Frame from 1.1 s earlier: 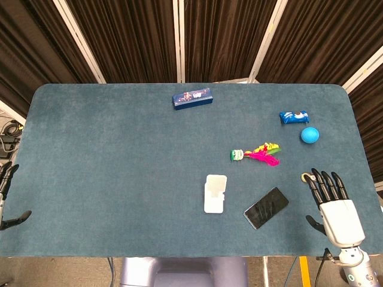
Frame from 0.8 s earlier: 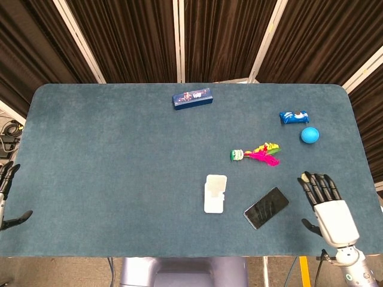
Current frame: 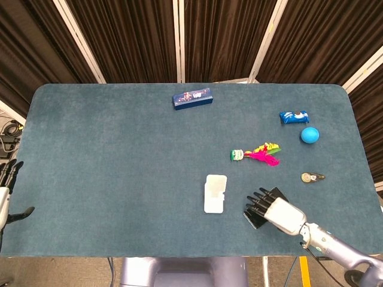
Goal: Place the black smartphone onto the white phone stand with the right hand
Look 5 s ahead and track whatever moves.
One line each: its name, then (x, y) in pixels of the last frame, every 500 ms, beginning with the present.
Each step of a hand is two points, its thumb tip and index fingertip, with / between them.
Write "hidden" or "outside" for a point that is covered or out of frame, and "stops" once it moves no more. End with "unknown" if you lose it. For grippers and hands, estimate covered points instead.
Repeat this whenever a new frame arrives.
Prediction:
black smartphone: (266, 208) (266, 208) (266, 208) (268, 204) (271, 199) (248, 188) (236, 178) (225, 179) (222, 178) (220, 180) (214, 179)
right robot hand: (262, 219)/(247, 205) (263, 218)/(244, 203) (267, 216)/(245, 203) (271, 212)/(250, 202) (276, 207)/(253, 199) (260, 189)/(233, 187) (247, 178)/(218, 176) (238, 178)/(207, 176) (235, 177)/(208, 176) (233, 179)/(206, 178) (229, 180)/(198, 179)

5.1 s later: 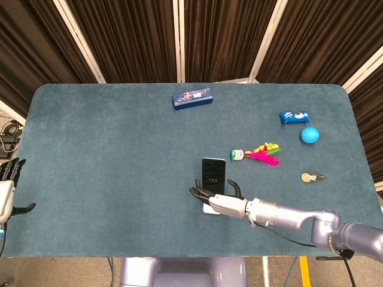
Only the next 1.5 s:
right robot hand: (229, 181)/(197, 179) (231, 180)/(199, 178) (245, 177)/(215, 171) (268, 171)/(255, 155)

